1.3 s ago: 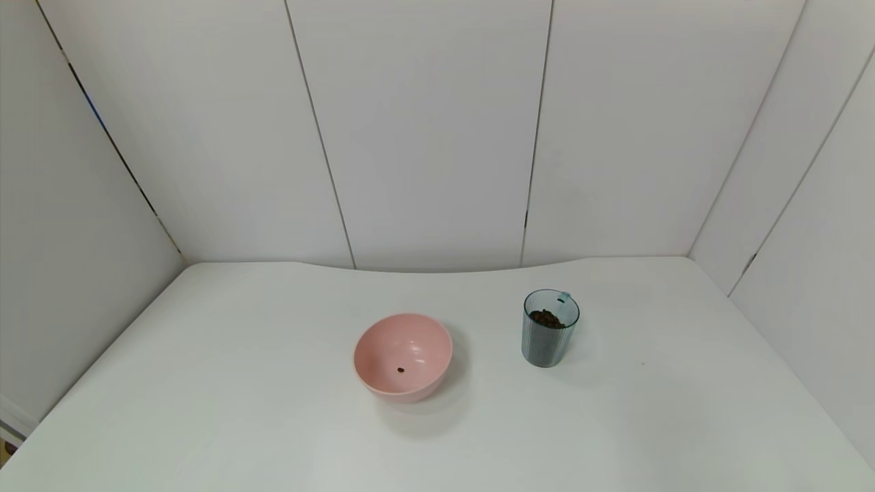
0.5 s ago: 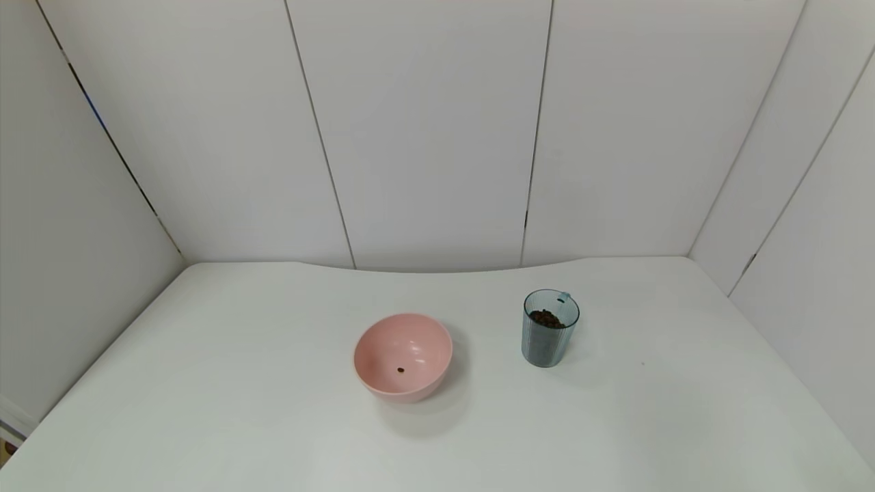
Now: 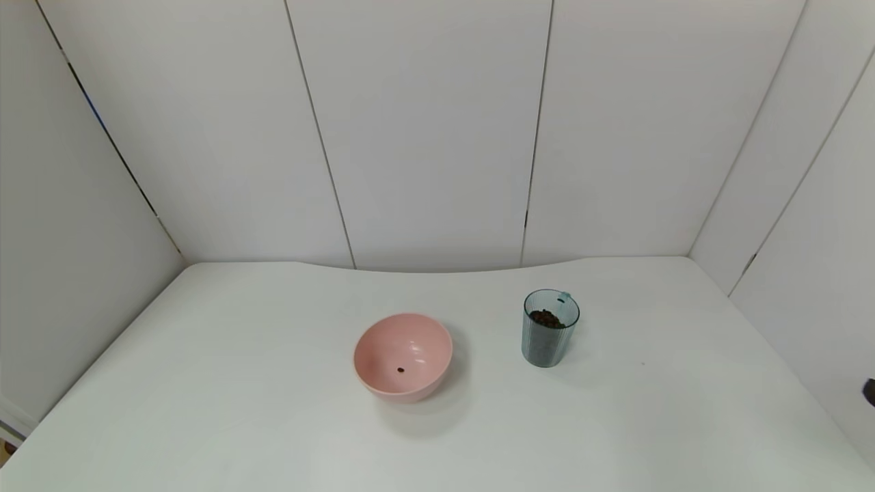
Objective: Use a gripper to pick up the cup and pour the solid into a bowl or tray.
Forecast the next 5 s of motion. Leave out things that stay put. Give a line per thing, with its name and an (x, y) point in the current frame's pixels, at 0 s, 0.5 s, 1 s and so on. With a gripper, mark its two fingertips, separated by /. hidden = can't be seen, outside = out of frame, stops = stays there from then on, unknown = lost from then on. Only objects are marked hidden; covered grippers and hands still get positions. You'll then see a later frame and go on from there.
robot's right gripper: (868, 392)/outside (684, 373)/(737, 338) (590, 384)/(641, 353) (546, 381)/(594, 354) (534, 373)/(583, 352) (529, 364)/(577, 345) (526, 360)/(574, 343) (521, 359)/(568, 343) (518, 348)/(565, 333) (517, 336)/(564, 322) (515, 334)/(562, 321)

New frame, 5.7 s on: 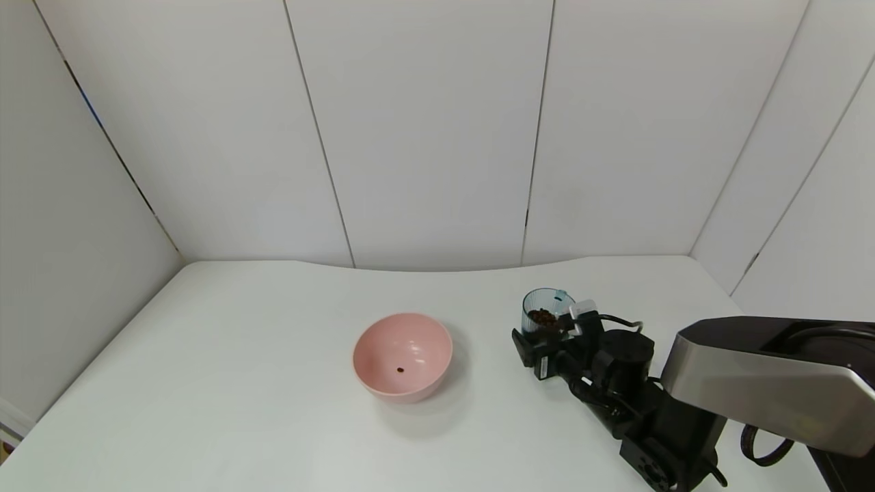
translucent blue cup: (547, 325) (549, 324) (549, 323) (548, 320) (536, 308) (517, 289) (496, 279) (474, 282) (463, 288) stops
dark brown beans: (544, 333) (545, 332) (545, 331) (544, 329) (534, 317) (517, 300) (499, 291) (477, 294) hidden hidden hidden
robot's right gripper: (516, 335)/(563, 323) (516, 337)/(562, 324) (521, 336)/(557, 326) (521, 335)/(557, 324) (515, 325)/(552, 311) (498, 316)/(535, 295) (485, 309)/(520, 280) (467, 317)/(500, 282) (460, 325)/(490, 286) (460, 332)/(485, 291) (471, 337)/(488, 292)

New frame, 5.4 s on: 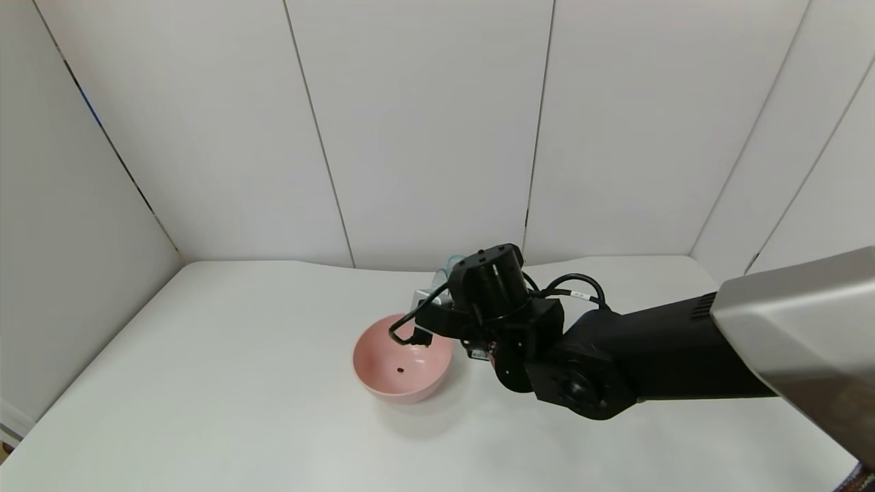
translucent blue cup: (457, 292) (454, 297) (447, 301) (442, 304) (436, 305) (432, 306) (430, 306) (428, 307) (429, 305) (430, 304) (437, 299)
dark brown beans: hidden hidden hidden (431, 329) (419, 352) (409, 370) stops
robot's right gripper: (478, 325)/(490, 279) (484, 326)/(489, 280) (485, 326)/(484, 280) (483, 328)/(479, 282) (480, 323)/(473, 278) (474, 323)/(466, 278) (474, 322)/(465, 277) (474, 323)/(465, 278) (476, 324)/(465, 280) (471, 320)/(463, 275) (469, 322)/(470, 277)

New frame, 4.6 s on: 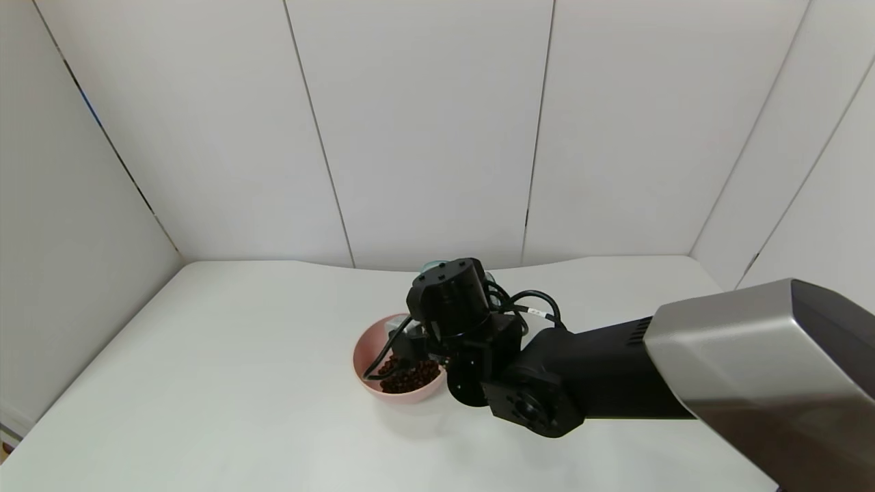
translucent blue cup: (431, 303) (440, 298) (455, 286) (479, 263) (501, 262) (523, 260) (535, 268) (544, 278) (542, 293) (543, 307) (544, 310)
robot's right gripper: (472, 320)/(465, 275) (467, 326)/(471, 281) (463, 327)/(480, 283) (474, 305)/(510, 273) (481, 293)/(524, 271) (500, 287)/(543, 270) (519, 292)/(561, 281) (519, 299)/(560, 290) (519, 310)/(560, 302) (521, 321)/(561, 314) (523, 324)/(563, 317)

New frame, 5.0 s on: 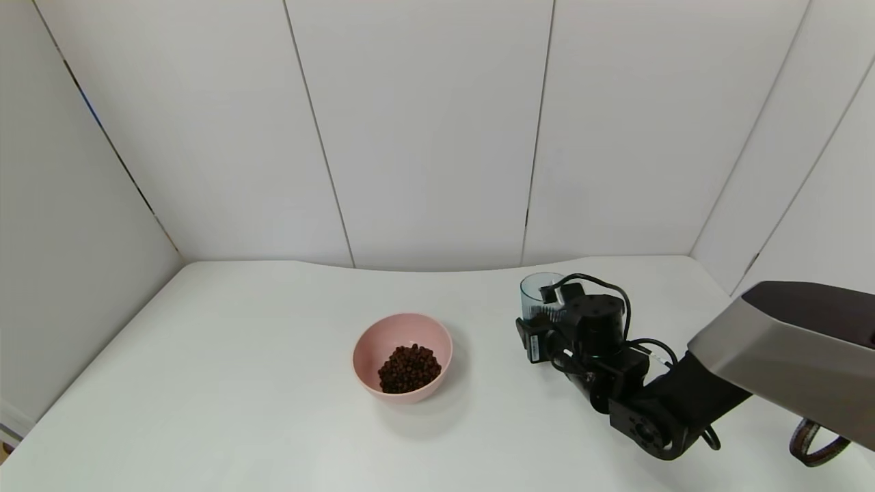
robot's right gripper: (523, 324)/(563, 317) (523, 326)/(566, 319) (522, 327)/(569, 319) (526, 333)/(576, 321) (552, 323)/(608, 309) (612, 319)/(677, 303) (679, 311)/(751, 298) (784, 373)/(861, 351) outside outside outside

